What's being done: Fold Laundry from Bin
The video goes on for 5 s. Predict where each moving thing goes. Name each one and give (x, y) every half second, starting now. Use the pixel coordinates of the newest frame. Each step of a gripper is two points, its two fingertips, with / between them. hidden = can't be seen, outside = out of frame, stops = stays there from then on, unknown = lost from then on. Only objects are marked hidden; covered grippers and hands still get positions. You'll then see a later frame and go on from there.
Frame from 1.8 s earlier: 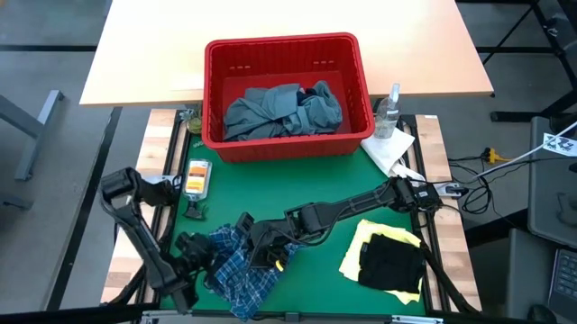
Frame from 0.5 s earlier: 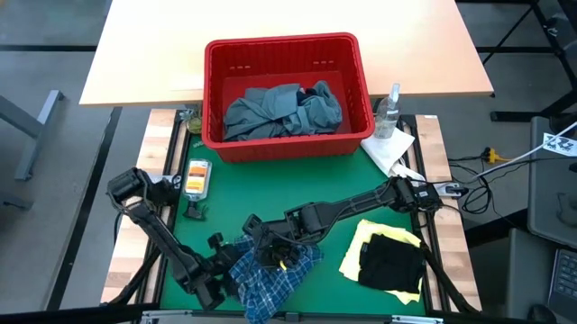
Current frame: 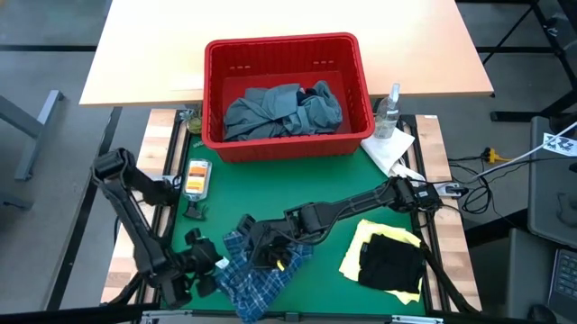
blue plaid shorts: (259, 271) (253, 271) (252, 267) (251, 263) (250, 260) (252, 257) (253, 257) (253, 257) (252, 257) stops
left gripper: (225, 259)/(225, 264) (217, 257)/(216, 261) (219, 255)/(218, 259) (221, 253)/(220, 257) (223, 250)/(223, 254) (228, 241)/(229, 253) (225, 244)/(225, 254) (218, 251)/(219, 257) stops
right gripper: (245, 246)/(247, 251) (240, 245)/(242, 250) (238, 242)/(239, 247) (235, 239)/(237, 244) (235, 236)/(236, 242) (244, 239)/(246, 249) (250, 239)/(252, 251) (251, 241)/(253, 252) (252, 240)/(254, 250) (253, 238)/(255, 247) (254, 235)/(256, 245)

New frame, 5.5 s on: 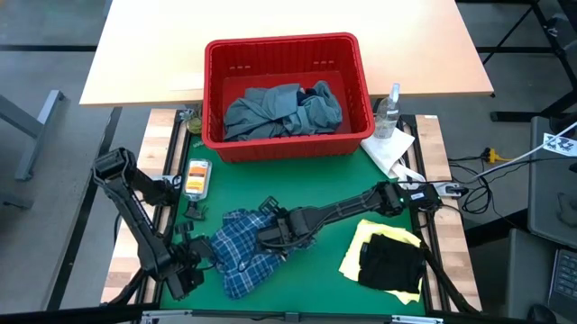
left gripper: (219, 248)/(219, 253) (220, 248)/(220, 253) (216, 248)/(216, 254) (212, 250)/(214, 254) (207, 251)/(213, 255) (206, 250)/(213, 254) (212, 250)/(219, 255) (218, 249)/(226, 256) (221, 250)/(229, 257) (217, 252)/(226, 259) (214, 254)/(224, 261)
right gripper: (255, 233)/(257, 243) (254, 231)/(256, 241) (259, 229)/(260, 239) (262, 235)/(264, 245) (265, 243)/(268, 253) (257, 236)/(260, 246) stops

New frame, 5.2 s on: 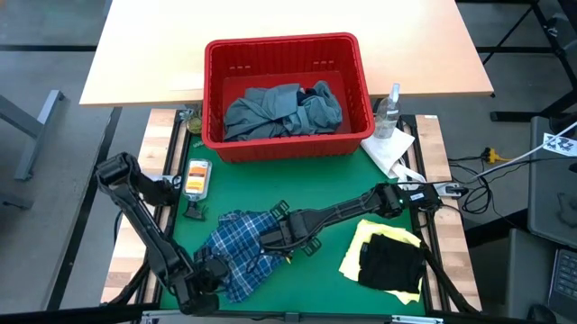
left gripper: (213, 255)/(223, 262) (216, 252)/(225, 260) (217, 250)/(226, 259) (217, 249)/(226, 258) (217, 249)/(226, 258) (219, 248)/(226, 257) (221, 246)/(226, 256) (224, 245)/(227, 254) (226, 244)/(229, 253) (225, 246)/(228, 255) (230, 247)/(233, 255)
right gripper: (259, 238)/(261, 248) (268, 251)/(271, 260) (270, 264)/(273, 271) (265, 266)/(269, 273) (263, 258)/(267, 266) (262, 254)/(266, 263) (263, 255)/(266, 264) (265, 255)/(268, 264) (267, 253)/(270, 262) (268, 251)/(271, 260) (259, 244)/(262, 253)

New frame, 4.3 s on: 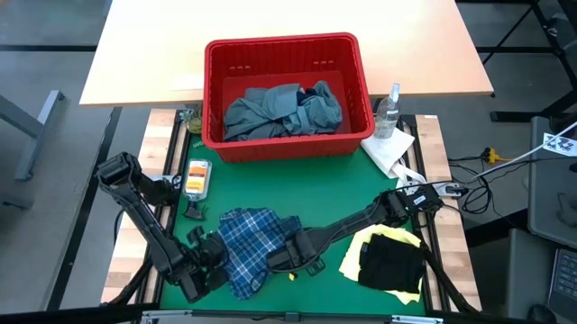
left gripper: (225, 244)/(228, 253) (225, 248)/(229, 257) (234, 245)/(235, 251) (229, 244)/(231, 250) (229, 250)/(232, 255) (235, 257)/(239, 262) (243, 269)/(249, 275) (239, 278)/(245, 286) (234, 288)/(240, 296) (236, 291)/(242, 299) (246, 290)/(252, 299)
right gripper: (267, 253)/(270, 262) (269, 248)/(272, 257) (247, 237)/(250, 246) (243, 227)/(245, 236) (248, 228)/(251, 237) (255, 248)/(258, 256) (259, 271)/(263, 278) (260, 272)/(264, 279) (265, 268)/(269, 276) stops

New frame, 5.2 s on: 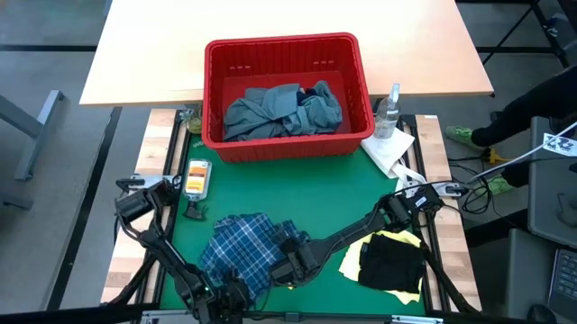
blue plaid shorts: (249, 257) (248, 260) (248, 261) (252, 263) (257, 263) (258, 263) (258, 267) stops
left gripper: (245, 290)/(252, 299) (236, 292)/(242, 300) (229, 290)/(234, 298) (238, 271)/(242, 274) (230, 248)/(232, 252) (225, 245)/(226, 250) (221, 252)/(224, 259) (224, 265)/(229, 277) (228, 275)/(232, 289) (231, 281)/(234, 295) (231, 281)/(234, 295)
right gripper: (268, 267)/(271, 274) (273, 262)/(277, 269) (269, 258)/(272, 265) (252, 254)/(255, 261) (245, 239)/(247, 247) (244, 241)/(246, 248) (246, 244)/(248, 251) (263, 274)/(266, 283) (275, 295)/(280, 305) (279, 304)/(285, 314) (271, 296)/(278, 309)

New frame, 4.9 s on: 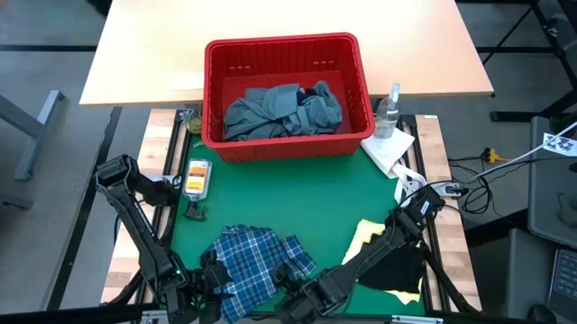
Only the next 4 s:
blue plaid shorts: (256, 268) (256, 268) (260, 264) (264, 261) (277, 256) (295, 250) (313, 244) (337, 234) (366, 223)
left gripper: (231, 281)/(234, 295) (232, 281)/(234, 295) (237, 271)/(240, 284) (241, 261)/(245, 273) (245, 255)/(249, 267) (249, 252)/(253, 264) (252, 249)/(257, 261) (258, 248)/(263, 261) (265, 250)/(270, 262)
right gripper: (272, 298)/(279, 310) (266, 290)/(273, 302) (270, 283)/(275, 292) (273, 276)/(278, 282) (285, 270)/(288, 274) (300, 264)/(304, 268) (316, 258)/(320, 262) (340, 252)/(344, 256) (369, 246)/(373, 250)

